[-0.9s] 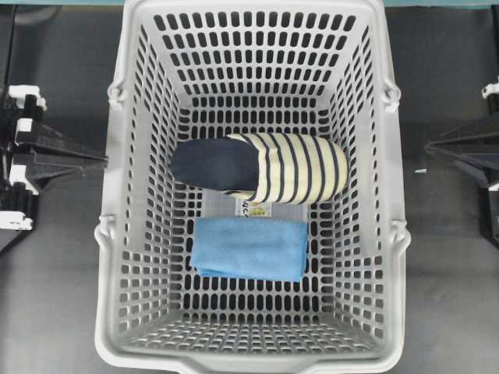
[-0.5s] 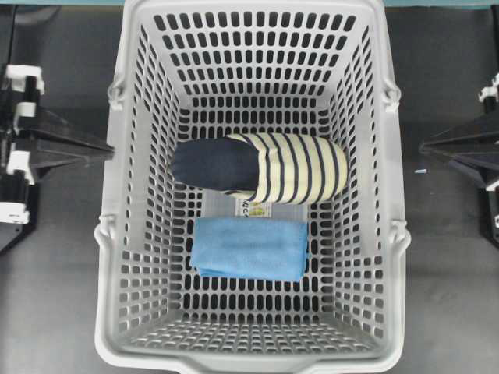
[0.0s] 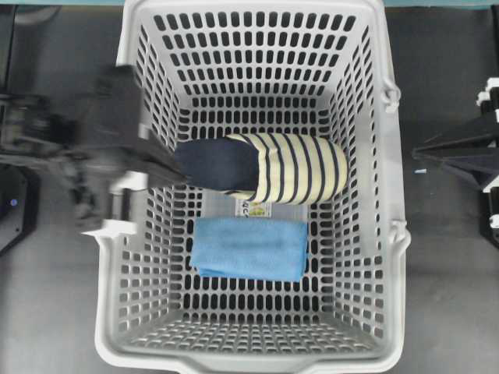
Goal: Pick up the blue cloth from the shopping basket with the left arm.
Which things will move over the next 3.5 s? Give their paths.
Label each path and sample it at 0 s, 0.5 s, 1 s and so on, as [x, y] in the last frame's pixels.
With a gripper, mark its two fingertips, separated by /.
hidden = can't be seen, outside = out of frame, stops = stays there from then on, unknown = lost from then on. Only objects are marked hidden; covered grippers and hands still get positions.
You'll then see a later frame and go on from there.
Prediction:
blue cloth: [249, 249] [249, 249] [249, 249] [248, 247] [246, 244] [245, 240] [244, 237] [244, 235]
left gripper: [186, 176]/[185, 181] [217, 185]/[211, 231] [233, 202]/[226, 262] [236, 213]/[229, 262] [235, 216]/[230, 249] [234, 219]/[230, 237] [233, 218]/[231, 230] [233, 216]/[231, 228]
right gripper: [412, 150]/[412, 155] [415, 133]/[418, 168] [415, 123]/[420, 172] stops

